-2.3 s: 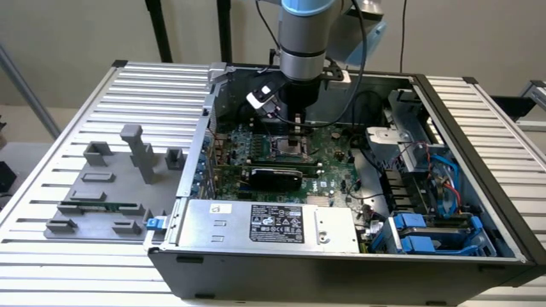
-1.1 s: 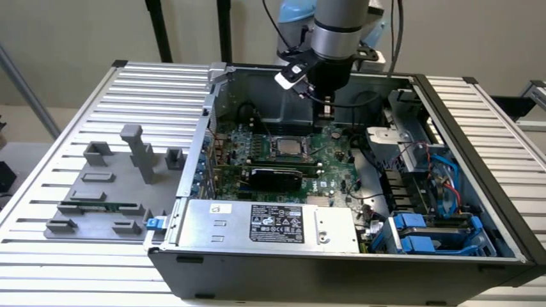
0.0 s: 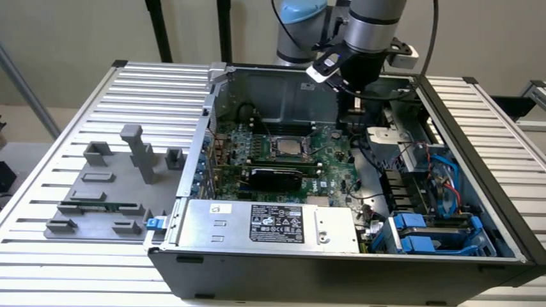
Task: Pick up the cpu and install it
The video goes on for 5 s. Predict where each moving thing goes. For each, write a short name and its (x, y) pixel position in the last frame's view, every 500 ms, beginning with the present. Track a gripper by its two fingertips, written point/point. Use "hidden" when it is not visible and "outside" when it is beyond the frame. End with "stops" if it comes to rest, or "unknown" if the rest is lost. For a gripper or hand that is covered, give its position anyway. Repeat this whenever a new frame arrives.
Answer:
metal CPU socket locking lever: (317, 151) (317, 151) (317, 151) (317, 150) (317, 150) (317, 149) (311, 146) (305, 145) (301, 145) (297, 147) (294, 149)
gripper: (340, 131)/(340, 131) (341, 134)/(341, 134) (340, 137)/(340, 137) (339, 140)/(339, 140) (334, 141)/(333, 140) (325, 140)/(325, 140) (316, 140)/(315, 140) (306, 140)/(306, 140) (297, 140)/(297, 140) (288, 141)/(288, 140) (279, 142)/(279, 142)

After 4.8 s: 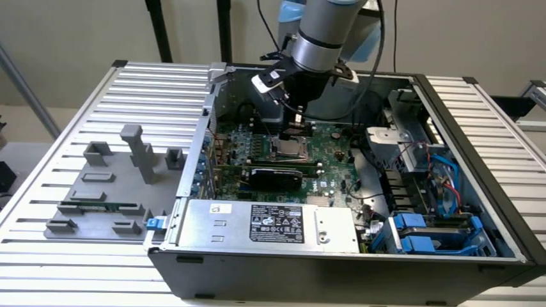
metal CPU socket locking lever: (294, 148) (292, 151) (290, 154) stops
gripper: (282, 141)/(282, 141) (275, 143)/(275, 143) (273, 146)/(273, 145) (273, 148)/(273, 148) (273, 149)/(273, 149) (272, 150)/(272, 150) (271, 151)/(271, 151) (271, 149)/(271, 149) (269, 148)/(269, 148) stops

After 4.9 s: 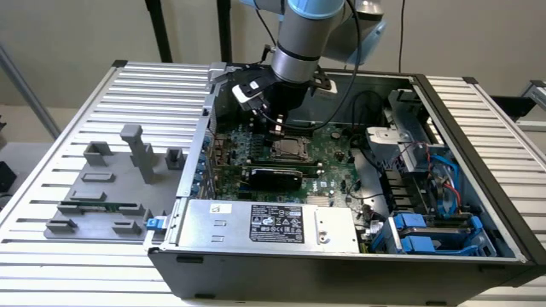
gripper: (267, 148)/(267, 148) (267, 148)/(267, 148) (266, 148)/(266, 148) (262, 146)/(262, 146) (260, 144)/(260, 144) (259, 142)/(259, 142) (259, 140)/(259, 140) (259, 136)/(259, 136) (259, 132)/(259, 132) (257, 131)/(257, 131) (254, 131)/(254, 131)

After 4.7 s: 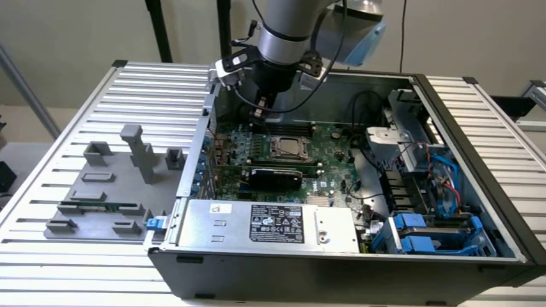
metal CPU socket locking lever: (265, 127) (265, 127) (265, 127) (265, 127) (265, 127) (266, 127) (268, 126) (269, 126) (271, 125) (275, 126) (278, 128)
gripper: (256, 131)/(256, 131) (252, 131)/(252, 131) (249, 129)/(249, 129) (249, 124)/(249, 124) (250, 121)/(250, 121) (251, 120)/(251, 120) (252, 120)/(252, 120) (254, 119)/(255, 119) (262, 119)/(262, 119) (272, 119)/(272, 119) (279, 120)/(280, 120)

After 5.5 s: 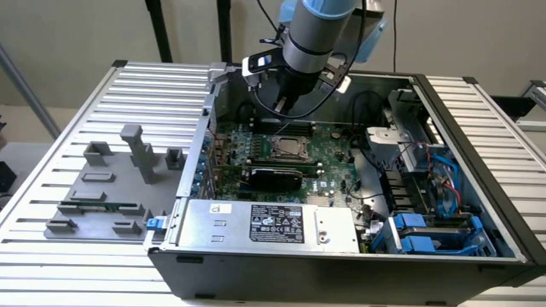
gripper: (279, 122)/(279, 121) (278, 125)/(278, 124) (275, 127)/(275, 127) (276, 130)/(276, 130) stops

